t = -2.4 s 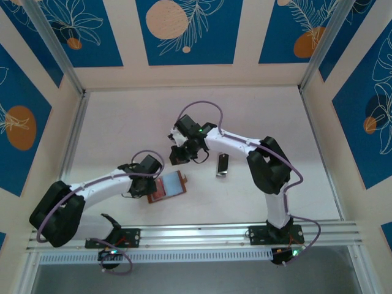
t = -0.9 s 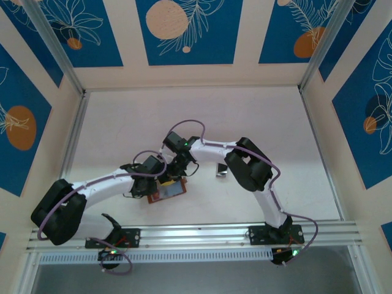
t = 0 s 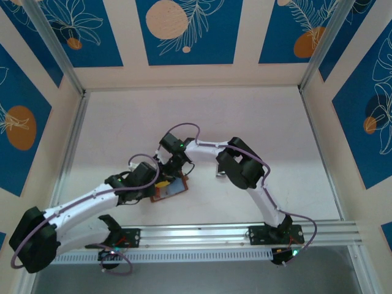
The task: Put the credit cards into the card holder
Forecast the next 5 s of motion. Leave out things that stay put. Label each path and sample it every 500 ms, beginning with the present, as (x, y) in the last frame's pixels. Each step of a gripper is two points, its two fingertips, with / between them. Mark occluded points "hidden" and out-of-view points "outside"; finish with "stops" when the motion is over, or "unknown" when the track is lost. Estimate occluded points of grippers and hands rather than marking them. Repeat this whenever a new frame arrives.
robot's left gripper: (145, 189)/(151, 188) (159, 191)/(167, 192) (159, 189)/(168, 191) (157, 192)/(164, 194) (158, 192)/(161, 193) (160, 192)/(161, 192) (160, 192)/(162, 192) (160, 192)/(162, 192) (152, 190)/(157, 190) (139, 191)/(144, 191) (156, 178)/(160, 178)
robot's right gripper: (154, 186)/(158, 186) (153, 186)/(156, 186) (153, 185)/(156, 186) (153, 185)/(156, 186) (154, 186)/(157, 186) (160, 176)/(163, 176) (167, 174)/(169, 174) (174, 183)/(174, 183) stops

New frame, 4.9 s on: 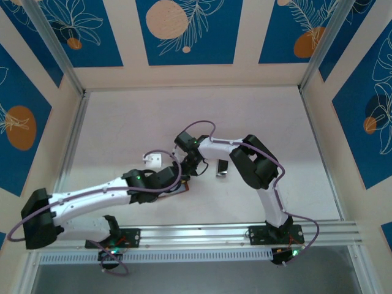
robot's left gripper: (154, 176)/(158, 175) (160, 183)/(163, 183) stops
robot's right gripper: (174, 184)/(174, 184) (179, 182)/(179, 182) (183, 181)/(183, 181) (184, 180)/(184, 180) (218, 148)/(221, 149) (229, 156)/(232, 158) (228, 156)/(230, 157) (229, 156)/(230, 156) (228, 157)/(230, 158) stops

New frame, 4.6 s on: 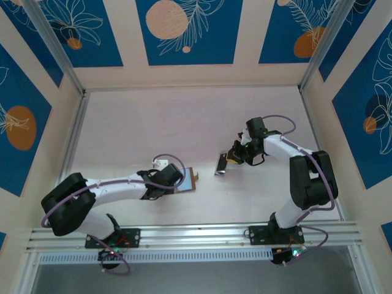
robot's left gripper: (162, 183)/(165, 183) (158, 182)/(162, 182) (191, 164)/(194, 164) (224, 161)/(227, 161) stops
robot's right gripper: (227, 159)/(228, 159) (230, 160)/(230, 160) (231, 160)/(231, 160) (234, 160)/(237, 162) (233, 158)/(235, 160) (232, 159)/(233, 160) (232, 159)/(232, 159) (234, 158)/(234, 159) (234, 158)/(235, 159) stops

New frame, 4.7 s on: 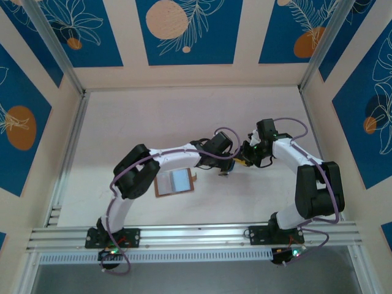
blue credit card: (231, 163) (231, 163) (232, 163) (237, 161) (227, 158) (196, 162) (177, 169) (174, 171) (173, 172) (173, 173) (175, 176)
robot's left gripper: (224, 162)/(227, 163) (224, 162)/(227, 163) (224, 162)/(227, 163) (224, 162)/(226, 163) (216, 157)/(219, 158) (161, 179)/(165, 179) (157, 182)/(160, 182) stops
robot's right gripper: (234, 158)/(237, 161) (233, 161)/(234, 162) (236, 161)/(236, 161) (242, 161)/(242, 161) (236, 154)/(237, 154) (194, 161)/(194, 161) (179, 167)/(179, 167) (176, 169)/(176, 169) (176, 170)/(176, 170) (176, 170)/(176, 170) (178, 174)/(179, 174)

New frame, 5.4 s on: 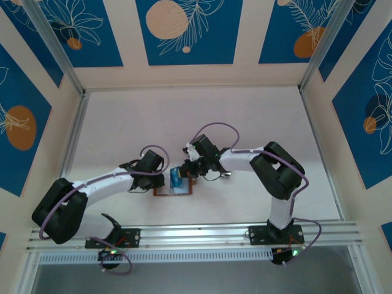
blue credit card: (176, 178) (175, 179) (175, 182) (175, 184) (176, 186) (175, 185) (174, 183) (169, 183) (165, 184) stops
robot's left gripper: (157, 181)/(160, 181) (157, 181)/(160, 181) (157, 181)/(160, 181) (158, 181)/(160, 180) (157, 181)/(160, 180) (157, 181)/(160, 180) (157, 180)/(160, 180) (157, 180)/(160, 180) (151, 181)/(155, 181) (146, 189)/(146, 189) (147, 190)/(148, 190)
robot's right gripper: (180, 175)/(180, 175) (178, 177)/(179, 177) (179, 180)/(179, 180) (182, 183)/(182, 183) (180, 184)/(180, 184) (180, 182)/(180, 182) (179, 181)/(179, 181) (174, 183)/(174, 183) (171, 182)/(171, 182) stops

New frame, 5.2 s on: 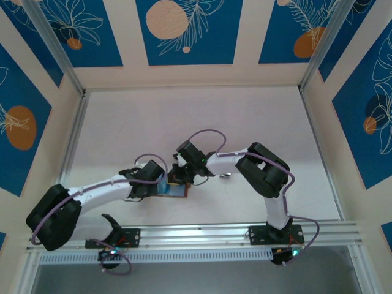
robot's left gripper: (147, 190)/(148, 190) (147, 189)/(148, 189) (148, 189)/(148, 189) (148, 189)/(148, 189) (148, 189)/(148, 189) (148, 189)/(148, 189) (148, 189)/(148, 189) (147, 189)/(149, 189) (150, 182)/(158, 181) (155, 190)/(164, 193) (155, 188)/(162, 190)
robot's right gripper: (168, 183)/(168, 183) (166, 184)/(169, 184) (163, 187)/(166, 187) (160, 187)/(165, 188) (163, 185)/(168, 186) (176, 178)/(181, 177) (176, 186)/(180, 185) (164, 188)/(168, 188) (163, 185)/(167, 186) stops

